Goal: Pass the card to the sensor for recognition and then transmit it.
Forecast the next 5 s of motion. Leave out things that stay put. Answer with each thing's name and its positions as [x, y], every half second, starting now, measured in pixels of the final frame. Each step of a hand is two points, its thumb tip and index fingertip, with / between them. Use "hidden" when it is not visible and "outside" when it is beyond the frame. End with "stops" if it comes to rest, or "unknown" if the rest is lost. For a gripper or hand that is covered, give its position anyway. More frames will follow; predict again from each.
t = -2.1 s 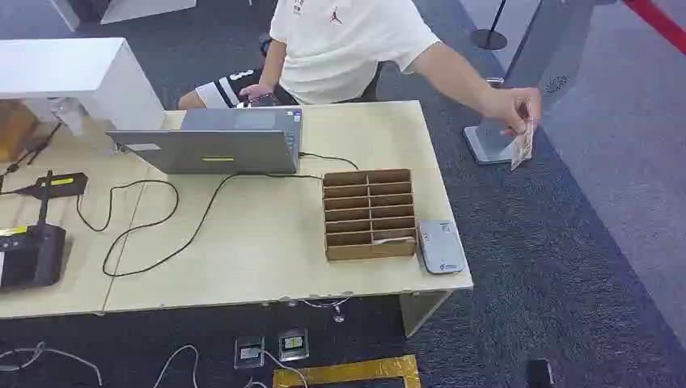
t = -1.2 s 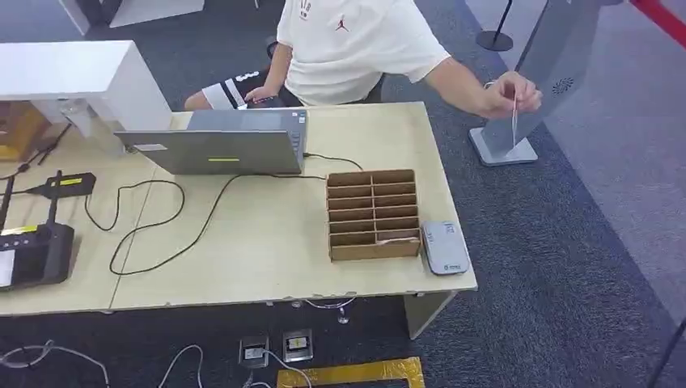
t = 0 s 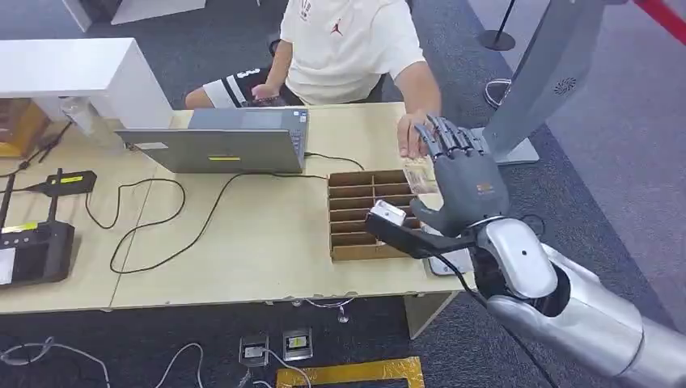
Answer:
tan printed card: [419, 175] [422, 181] [436, 181] [440, 187] [449, 198] [458, 209] [465, 218] hidden hidden hidden hidden
robot hand: [414, 203]/[418, 126] [420, 194]/[416, 147] [433, 188]/[423, 173] [435, 194]/[424, 182] [444, 204]/[435, 195] [453, 214]/[445, 207] [462, 223]/[454, 218] [466, 227]/[460, 223] [470, 233]/[465, 230] [469, 242]/[464, 238] [465, 242]/[459, 238]
human hand on the right: [405, 154]/[414, 158] [397, 169]/[406, 170] [375, 135]/[379, 141] [324, 99]/[328, 108] [322, 100]/[326, 110] [320, 102]/[324, 112] stops

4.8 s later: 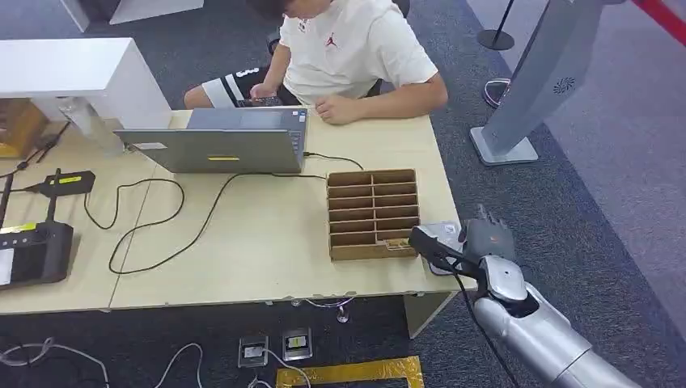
tan printed card: hidden hidden hidden hidden [461, 220] [458, 184] [420, 161] [392, 163] [375, 155] [353, 142] [353, 144]
robot hand: [466, 242]/[461, 238] [463, 241]/[457, 238] [457, 245]/[450, 241] [451, 246]/[443, 242] [453, 233]/[446, 228] [453, 193]/[447, 183] [414, 171]/[408, 158] [387, 173]/[382, 159] [391, 175]/[389, 140] [395, 192]/[395, 126] [385, 229]/[386, 161]
human hand on the right: [316, 104]/[322, 114] [316, 104]/[322, 114] [316, 104]/[321, 115] [315, 105]/[320, 115] [315, 105]/[320, 115] [322, 98]/[326, 109] [354, 122]/[363, 132] [375, 146]/[385, 155] [371, 144]/[374, 154] [362, 135]/[360, 145] [361, 136]/[361, 148]

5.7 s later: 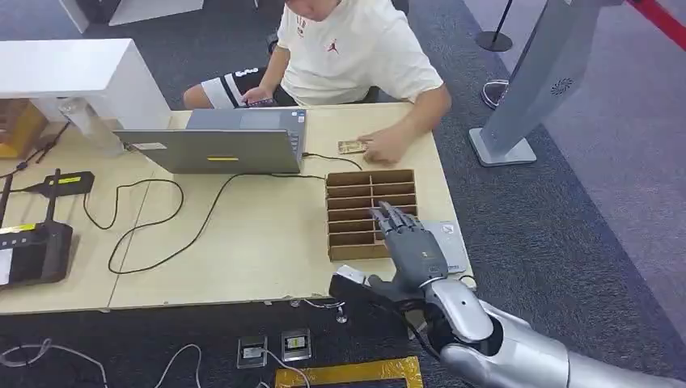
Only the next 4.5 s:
tan printed card: hidden [400, 244] [400, 244] [400, 244] [400, 244] [399, 245] [397, 245] [408, 204] [404, 169] [383, 166]
robot hand: [371, 280]/[373, 210] [382, 273]/[386, 208] [385, 273]/[392, 213] [388, 274]/[395, 216] [392, 270]/[399, 220] [396, 257]/[396, 231] [398, 249]/[393, 235] [408, 203]/[402, 191] [407, 168]/[400, 157] [390, 165]/[384, 149]
human hand on the right: [359, 138]/[363, 153] [357, 145]/[364, 156] [356, 147]/[364, 158] [356, 149]/[364, 161] [357, 150]/[364, 161] [357, 151]/[364, 162] [357, 151]/[364, 162] [358, 149]/[365, 159] [378, 143]/[385, 153] [385, 144]/[392, 155]

